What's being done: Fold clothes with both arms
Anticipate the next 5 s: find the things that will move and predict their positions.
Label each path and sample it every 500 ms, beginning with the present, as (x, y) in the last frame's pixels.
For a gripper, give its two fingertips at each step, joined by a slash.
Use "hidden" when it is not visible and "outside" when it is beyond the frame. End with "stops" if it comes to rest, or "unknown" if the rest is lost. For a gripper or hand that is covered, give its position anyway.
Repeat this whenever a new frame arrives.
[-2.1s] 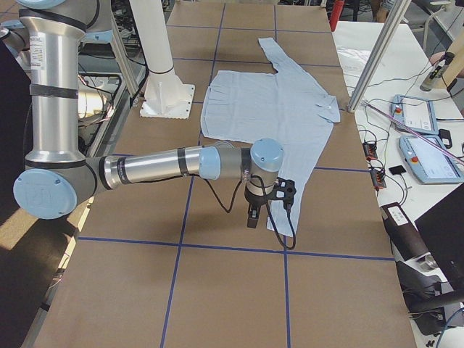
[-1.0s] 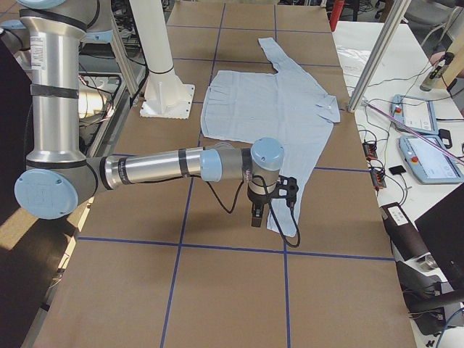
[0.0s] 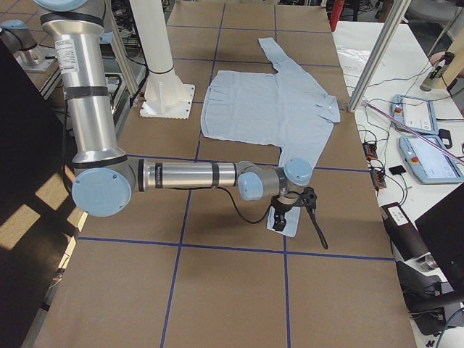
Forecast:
light blue shirt: (273, 120) (273, 120) (273, 120) (273, 120) (273, 120) (273, 119) (273, 118) (272, 117) (271, 113) (271, 109) (270, 108)
robot's right gripper: (274, 206)/(276, 227) (290, 216)/(292, 237) (294, 218)/(297, 238) (291, 223)/(294, 240) (289, 228)/(292, 242) (289, 234)/(290, 237) (291, 226)/(291, 226) (294, 192)/(294, 192) (284, 141)/(284, 141) (292, 101)/(292, 101) (295, 84)/(295, 84)

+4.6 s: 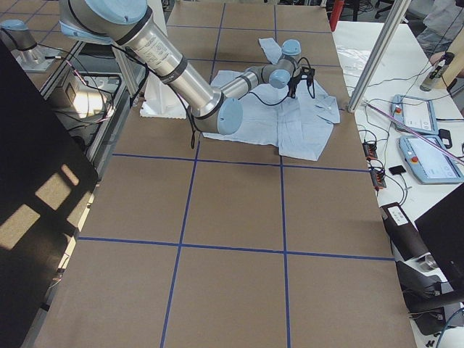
robot's left gripper: outside/(266, 3) outside/(266, 3) outside/(266, 3) outside/(265, 4) (271, 4)/(267, 10) (269, 18)/(268, 23) (261, 34)/(262, 38) (259, 37)/(260, 41) (259, 40)/(259, 41) (260, 40)/(261, 40) (280, 43)/(280, 43)
robot's right gripper: (293, 98)/(293, 98) (295, 83)/(295, 83) (294, 80)/(293, 80) (294, 74)/(291, 81) (295, 65)/(289, 78) (294, 75)/(287, 89) (289, 94)/(283, 109) (288, 97)/(282, 112) (288, 96)/(282, 111) (288, 96)/(282, 111) (292, 103)/(286, 119)

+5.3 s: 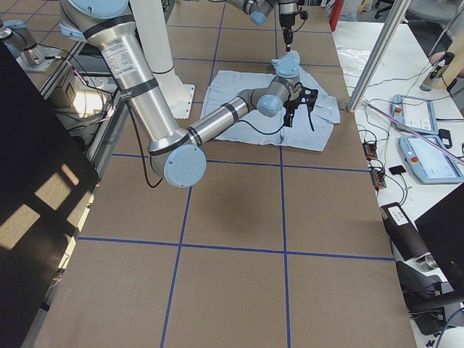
robot's left gripper: (288, 53)/(288, 53) (287, 86)/(287, 86) (277, 104)/(277, 104) (274, 101)/(276, 103) (264, 78)/(267, 79) (261, 66)/(261, 68) (261, 64)/(260, 67) stops
robot's right gripper: (295, 110)/(290, 126) (297, 119)/(292, 136) (295, 125)/(291, 142) (293, 125)/(288, 142) (269, 116)/(262, 131) (229, 119)/(221, 132) (212, 125)/(204, 137) (211, 129)/(203, 138) (210, 131)/(203, 139) (208, 134)/(205, 137) (207, 134)/(207, 134)

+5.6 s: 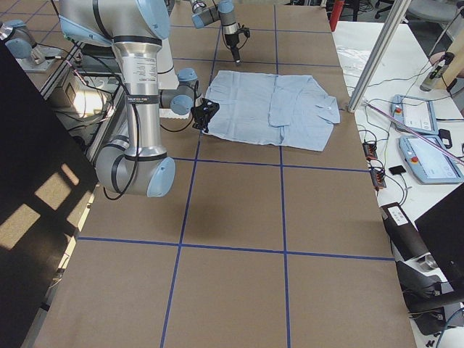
light blue shirt: (269, 110) (269, 110) (269, 110) (268, 110) (267, 109) (267, 108) (266, 109) (273, 109) (283, 110) (287, 110) (290, 111)
robot's left gripper: (236, 62)/(238, 67) (221, 68)/(224, 74) (220, 72)/(221, 74) (220, 72)/(220, 72) (216, 69)/(216, 69) (209, 65)/(209, 65) (211, 62)/(211, 62) (246, 62)/(246, 62) (270, 58)/(270, 58) (286, 63)/(286, 63) (295, 69)/(295, 69)
robot's right gripper: (207, 132)/(207, 132) (207, 132)/(207, 132) (207, 131)/(207, 131) (207, 131)/(207, 131) (205, 131)/(205, 131) (200, 130)/(200, 130) (203, 123)/(203, 123) (231, 115)/(231, 115) (259, 117)/(259, 117) (283, 124)/(283, 125) (296, 133)/(296, 133)

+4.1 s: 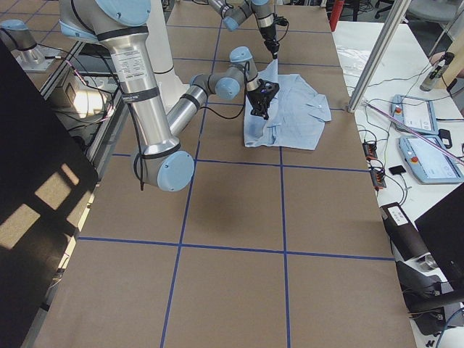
robot's left gripper: (275, 59)/(275, 59) (290, 64)/(290, 64) (296, 70)/(296, 70) (298, 71)/(298, 71) (298, 72)/(298, 72) (298, 73)/(298, 73) (299, 73)/(299, 73) (299, 72)/(301, 73) (299, 69)/(301, 70) stops
robot's right gripper: (266, 119)/(266, 119) (287, 126)/(287, 126) (298, 135)/(298, 135) (302, 138)/(302, 138) (303, 140)/(303, 140) (305, 143)/(305, 143) (306, 143)/(306, 143) (308, 138)/(303, 145) (292, 133)/(287, 142) (272, 134)/(265, 144) (264, 135)/(257, 144)

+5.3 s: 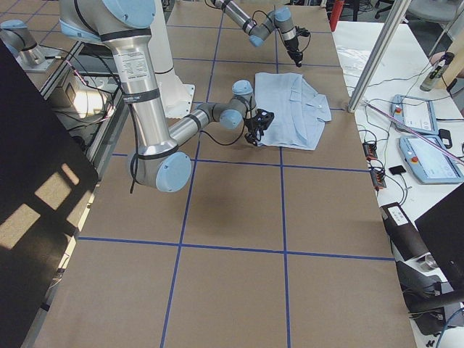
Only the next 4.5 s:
light blue shirt: (291, 111) (291, 111) (291, 111) (272, 119) (251, 122) (230, 126) stops
robot's left gripper: (298, 67)/(300, 67) (298, 67)/(300, 67) (298, 67)/(300, 67) (296, 65)/(298, 66) (280, 60)/(282, 60) (261, 66)/(263, 66) (243, 77)/(249, 79) (237, 84)/(243, 86) stops
robot's right gripper: (262, 136)/(256, 145) (259, 140)/(258, 142) (257, 139)/(257, 139) (225, 137)/(225, 137) (179, 124)/(179, 124) (174, 116)/(167, 122) (223, 119)/(210, 129) (248, 125)/(235, 136) (249, 127)/(236, 138) (249, 128)/(236, 140)

